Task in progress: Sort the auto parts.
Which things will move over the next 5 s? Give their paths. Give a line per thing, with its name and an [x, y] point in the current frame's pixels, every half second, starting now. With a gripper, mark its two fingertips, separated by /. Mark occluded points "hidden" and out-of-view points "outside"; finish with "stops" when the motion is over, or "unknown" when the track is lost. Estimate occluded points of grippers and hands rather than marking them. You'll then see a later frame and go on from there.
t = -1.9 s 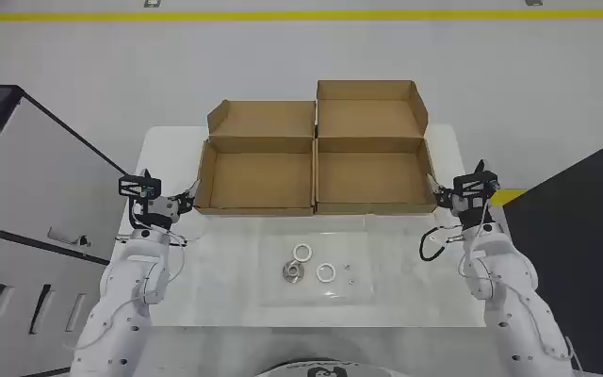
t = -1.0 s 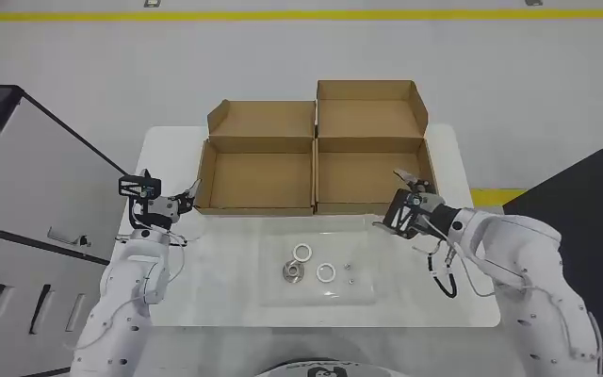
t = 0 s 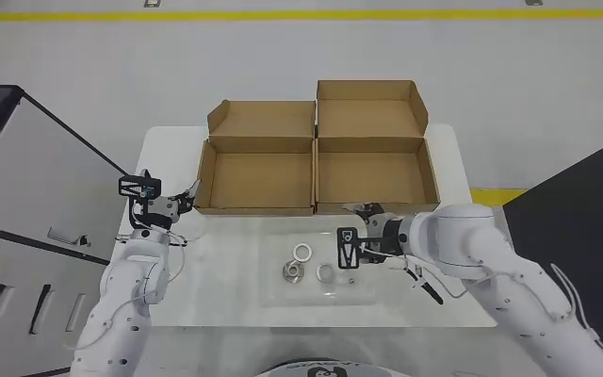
small silver bolt: hidden hidden hidden hidden hidden [348, 267] [348, 267] [346, 263] [341, 253] [342, 239] [367, 223]
robot's right gripper: [350, 265]/[347, 201] [354, 282]/[347, 217] [361, 291]/[350, 229] [356, 291]/[348, 233] [351, 277]/[348, 245] [348, 278]/[346, 250] [346, 275]/[345, 250] [344, 261]/[344, 260] [337, 249]/[337, 248] [343, 235]/[343, 234] [368, 218]/[368, 217]

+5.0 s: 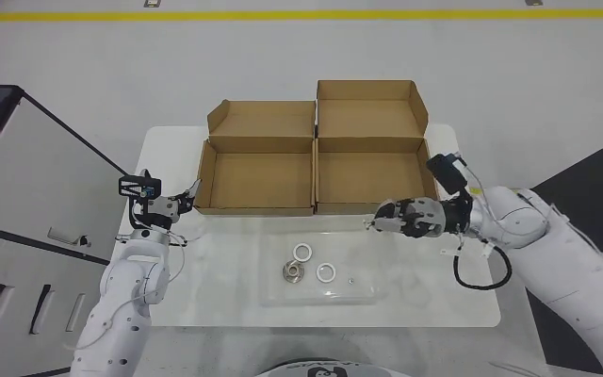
small silver bolt: [367, 223] [367, 208] [367, 207] [367, 207] [367, 207] [366, 208] [364, 211] [360, 219] [364, 209] [391, 194] [345, 196]
robot's right gripper: [368, 218]/[368, 217] [368, 200]/[367, 199] [367, 199]/[366, 199] [367, 199]/[366, 199] [367, 199]/[366, 199] [367, 199]/[366, 199] [365, 199]/[364, 198] [360, 207]/[359, 206] [362, 192]/[360, 191] [389, 177]/[387, 177] [340, 186]/[339, 186]

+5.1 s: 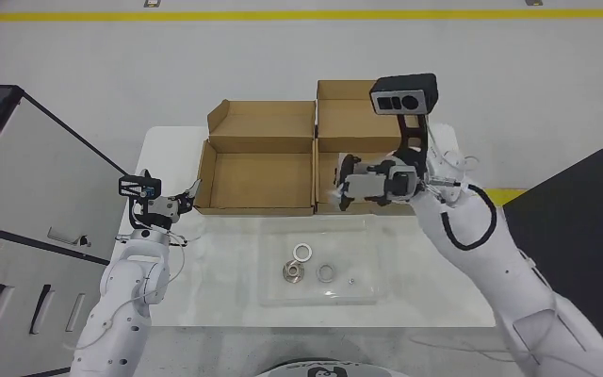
small silver bolt: [333, 197] [387, 167] [372, 182] [357, 197] [378, 201] [383, 204] [349, 202] [298, 177] [327, 173] [356, 168] [380, 168]
robot's right gripper: [333, 185]/[332, 185] [383, 156]/[382, 156] [378, 161]/[376, 161] [348, 183]/[347, 183] [389, 191]/[387, 191] [390, 191]/[388, 191] [343, 188]/[342, 188] [299, 177]/[299, 177] [334, 164]/[334, 164] [361, 160]/[362, 160] [379, 169]/[380, 169]

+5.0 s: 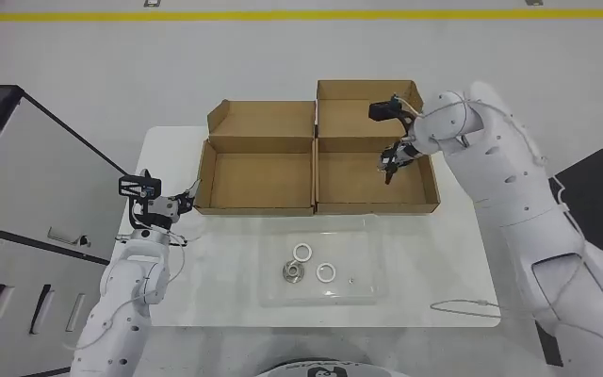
small silver bolt: [380, 168] [383, 177] [386, 184] [391, 183] [394, 183] [395, 186] [396, 186] [397, 189] stops
robot's right gripper: [379, 169]/[380, 169] [385, 180]/[385, 180] [386, 186]/[387, 186] [395, 189]/[395, 189] [395, 178]/[395, 178] [398, 183]/[399, 183] [399, 182]/[399, 182] [397, 187]/[398, 187] [391, 192]/[406, 188] [374, 191]/[422, 180] [366, 181]/[417, 173]

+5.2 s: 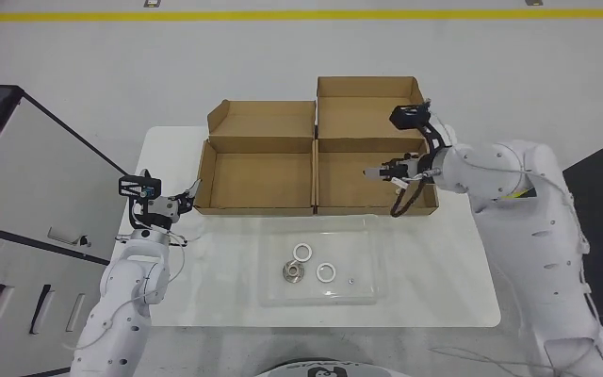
robot's right gripper: [358, 177]/[405, 169] [364, 196]/[362, 198] [365, 208]/[357, 212] [350, 218]/[360, 218] [326, 254]/[360, 233] [342, 282]/[372, 241] [348, 291]/[374, 242] [339, 284]/[359, 245] [341, 282]/[354, 257] [344, 288]/[356, 266] [349, 292]/[361, 272]

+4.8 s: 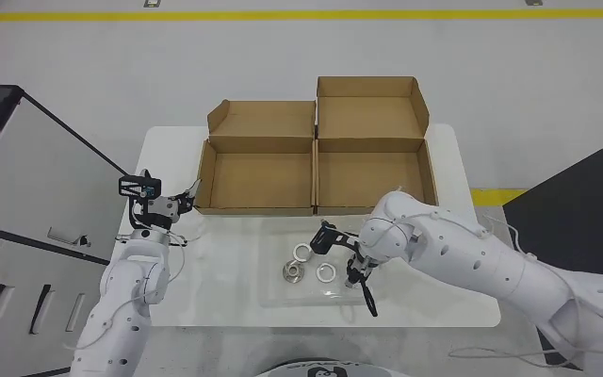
small silver nut: hidden hidden hidden hidden hidden hidden [345, 269] [361, 253] [377, 240] [377, 229] [376, 217]
robot's right gripper: [347, 290]/[359, 270] [350, 292]/[360, 275] [351, 293]/[360, 278] [350, 292]/[358, 279] [351, 285]/[353, 282] [350, 272]/[350, 272] [348, 269]/[348, 269] [364, 254]/[364, 254] [381, 241]/[380, 242] [389, 213]/[388, 213] [385, 210]/[383, 211]

